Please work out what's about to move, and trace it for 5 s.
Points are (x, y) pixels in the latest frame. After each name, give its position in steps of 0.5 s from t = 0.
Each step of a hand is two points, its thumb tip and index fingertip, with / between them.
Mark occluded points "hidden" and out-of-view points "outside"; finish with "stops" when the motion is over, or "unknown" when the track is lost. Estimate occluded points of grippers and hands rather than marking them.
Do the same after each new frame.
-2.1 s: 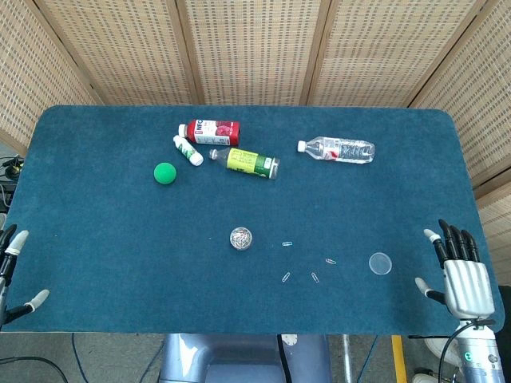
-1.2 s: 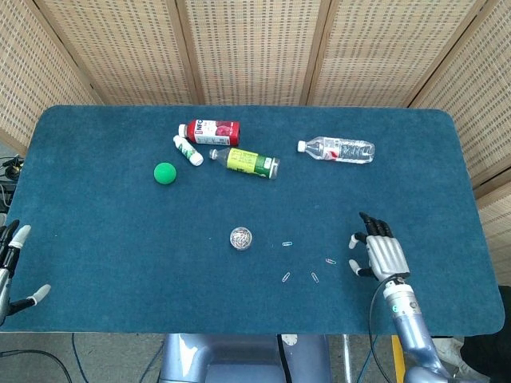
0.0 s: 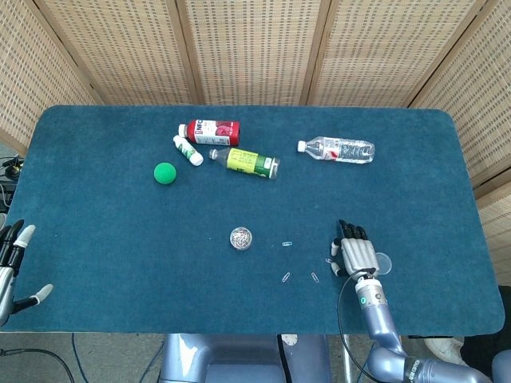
pink paper clip: (331, 261) (331, 261) (327, 260) (309, 250) (275, 228) hidden hidden (240, 237) stops
left robot hand: (51, 286)/(34, 226) (52, 286)/(35, 226) (52, 285)/(35, 225) (51, 283)/(32, 223) (48, 278)/(28, 219) (46, 273)/(24, 214) (45, 272)/(24, 213) (45, 273)/(24, 213) (46, 274)/(26, 215) (48, 276)/(28, 216) (51, 279)/(32, 220)
right robot hand: (333, 263)/(334, 255) (332, 263)/(333, 257) (328, 261)/(328, 258) (310, 250)/(309, 247) (278, 228)/(276, 226) (242, 227)/(241, 223) (237, 233)/(235, 229) (241, 232)/(238, 227) (249, 234)/(242, 223) (268, 241)/(259, 224) (302, 257)/(293, 243)

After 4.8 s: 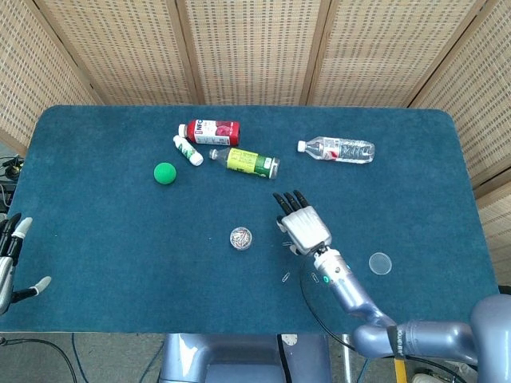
white paper clip: (315, 278) (315, 278) hidden hidden hidden (330, 283) (330, 283) (330, 283) (330, 283) (330, 283) hidden
left robot hand: (50, 278)/(31, 219) (52, 280)/(34, 221) (54, 281)/(36, 221) (54, 281)/(37, 221) (55, 281)/(39, 222) stops
right robot hand: (292, 247)/(283, 231) (313, 270)/(303, 259) (317, 283)/(306, 276) (318, 283)/(310, 277) (328, 285)/(321, 279) (333, 284)/(321, 272) (329, 286)/(318, 275) (329, 287)/(319, 278) (330, 286)/(322, 280) (330, 285)/(323, 280) (327, 281)/(323, 278)

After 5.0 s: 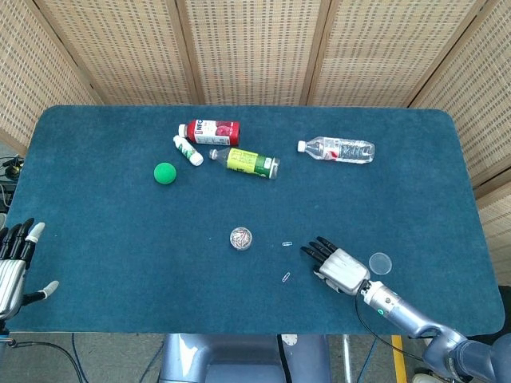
left robot hand: (57, 282)/(43, 223) (57, 282)/(44, 223) (57, 282)/(43, 223) (54, 280)/(38, 221) (50, 276)/(31, 216) (51, 276)/(33, 216) (51, 276)/(33, 216) (53, 277)/(36, 218) stops
right robot hand: (327, 281)/(323, 278) (327, 280)/(324, 278) (324, 276)/(322, 274) (294, 248)/(291, 243) (240, 237)/(236, 232) (241, 236)/(239, 232) (246, 241)/(238, 228) (256, 248)/(242, 229) (283, 271)/(272, 255) (284, 281)/(276, 270) (281, 283)/(275, 274)

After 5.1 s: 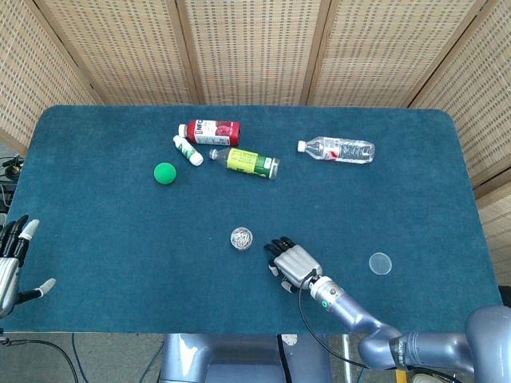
white paper clip: (286, 277) (286, 277) (286, 277) (286, 277) (285, 277) (281, 275) (279, 272) (279, 268) (275, 258) (250, 240) (238, 237)
left robot hand: (54, 280)/(38, 220) (55, 280)/(40, 220) (56, 281)/(41, 221) (55, 280)/(40, 220) (56, 280)/(41, 221) (56, 280)/(41, 221) (56, 280)/(41, 221) (55, 280)/(40, 220) (56, 279)/(40, 220) (51, 277)/(33, 217) (48, 273)/(27, 214)
right robot hand: (283, 283)/(276, 274) (287, 282)/(280, 274) (287, 281)/(283, 276) (285, 280)/(282, 276) (284, 279)/(282, 275) (282, 277)/(281, 273) (279, 273)/(279, 270) (279, 270)/(279, 266) (276, 259)/(275, 256) (252, 242)/(251, 239) (239, 240)/(238, 236)

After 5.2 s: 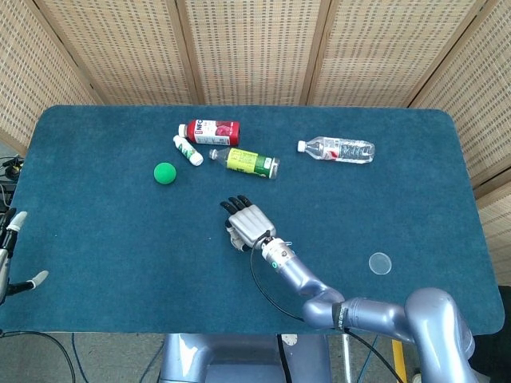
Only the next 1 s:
right robot hand: (235, 240)/(234, 236) (237, 237)/(231, 229) (250, 239)/(236, 220)

